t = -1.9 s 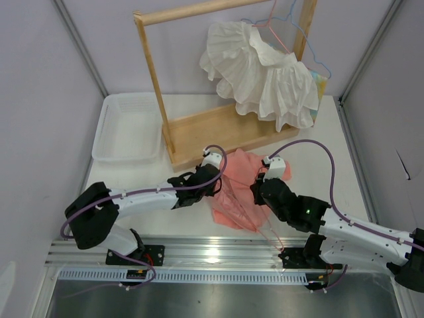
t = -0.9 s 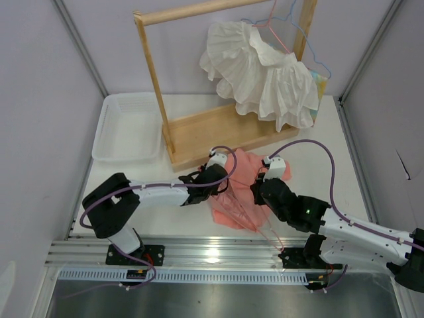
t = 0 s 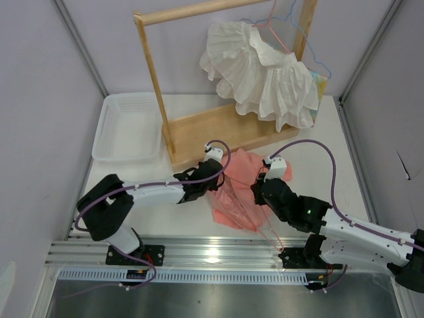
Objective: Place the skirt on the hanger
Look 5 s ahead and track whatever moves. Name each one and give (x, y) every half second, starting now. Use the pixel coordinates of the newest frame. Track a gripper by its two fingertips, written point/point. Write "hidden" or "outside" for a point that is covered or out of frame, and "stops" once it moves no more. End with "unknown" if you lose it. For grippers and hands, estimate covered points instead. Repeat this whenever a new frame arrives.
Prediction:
pink wire hanger: (254, 207) (254, 207) (252, 203) (251, 199) (253, 195) (255, 193) (255, 193) (254, 193) stops
robot's left gripper: (214, 178)/(214, 178) (209, 170)/(209, 170) (205, 164)/(205, 164) (206, 160)/(206, 160) (210, 160)/(210, 160) (208, 160)/(208, 160) (211, 157)/(211, 157) (213, 153)/(213, 153) (209, 150)/(209, 150) (211, 154)/(211, 154) (213, 154)/(213, 154)
robot's right gripper: (254, 186)/(254, 186) (254, 186)/(254, 186) (254, 187)/(254, 187) (253, 184)/(253, 184) (257, 175)/(257, 175) (263, 172)/(263, 172) (262, 173)/(262, 173) (260, 175)/(260, 175) (261, 175)/(261, 175) (259, 174)/(259, 174) (257, 173)/(257, 173)

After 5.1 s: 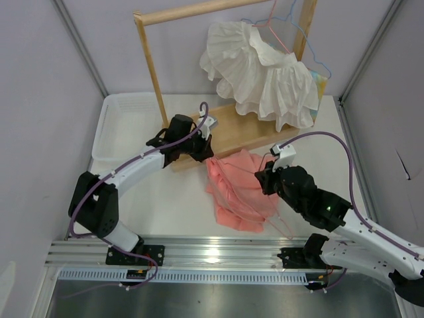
pink wire hanger: (252, 191) (252, 191) (252, 189) (254, 188) (252, 186) (251, 184) (249, 182) (245, 181) (243, 179) (244, 182) (245, 185)
robot's left gripper: (213, 155)/(213, 155) (214, 157)/(214, 157) (215, 155)/(215, 155) (214, 158)/(214, 158) (215, 156)/(215, 156) (216, 151)/(216, 151) (215, 144)/(215, 144) (215, 138)/(215, 138) (208, 145)/(208, 145) (209, 140)/(209, 140) (210, 142)/(210, 142)
robot's right gripper: (257, 173)/(257, 173) (256, 172)/(256, 172) (256, 170)/(256, 170) (259, 167)/(259, 167) (258, 166)/(258, 166) (255, 164)/(255, 164) (253, 162)/(253, 162) (248, 162)/(248, 162) (246, 160)/(246, 160) (248, 161)/(248, 161) (248, 168)/(248, 168)

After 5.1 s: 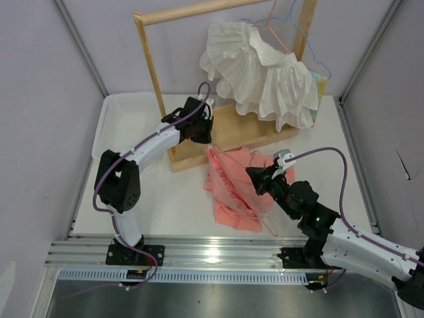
robot's right gripper: (247, 168)/(247, 168) (246, 168)/(246, 168) (245, 167)/(245, 167) (244, 167)/(244, 167) (242, 166)/(242, 166) (242, 165)/(242, 165) (242, 165)/(242, 165) (243, 164)/(243, 164) (242, 165)/(242, 165) stops

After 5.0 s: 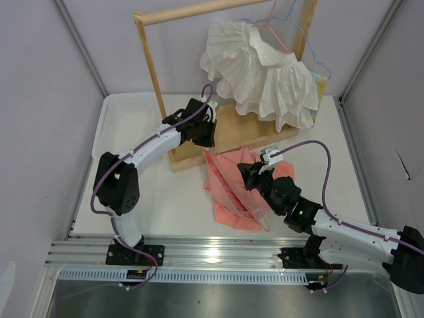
robot's left gripper: (214, 146)/(214, 146) (212, 142)/(212, 142) (216, 145)/(216, 145) (202, 146)/(202, 146) (207, 150)/(210, 150) (206, 151)/(209, 151) (205, 147)/(207, 147) (206, 148)/(207, 147) (208, 147)/(209, 147) stops

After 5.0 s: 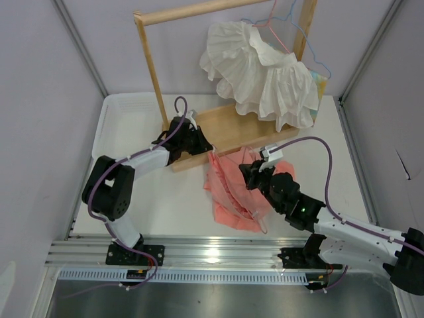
robot's left gripper: (211, 148)/(212, 148) (208, 149)/(209, 149) (205, 150)/(206, 150) (205, 149)/(207, 149) (206, 146)/(209, 146) (203, 140)/(206, 140) (210, 147)/(212, 147) (207, 148)/(210, 148) (206, 148)/(209, 148) (205, 147)/(209, 148) (204, 144)/(208, 145)

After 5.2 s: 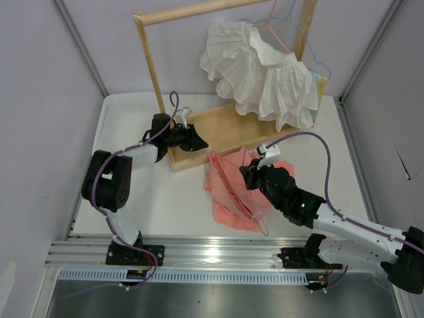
robot's left gripper: (205, 144)/(208, 145) (207, 147)/(210, 147) (208, 147)/(211, 148) (210, 146)/(211, 147) (210, 147)/(211, 148) (213, 147)/(213, 147) (213, 147)/(213, 147) (212, 147)/(212, 147) (212, 146)/(212, 146) (214, 147)/(214, 147) (212, 143)/(212, 143)

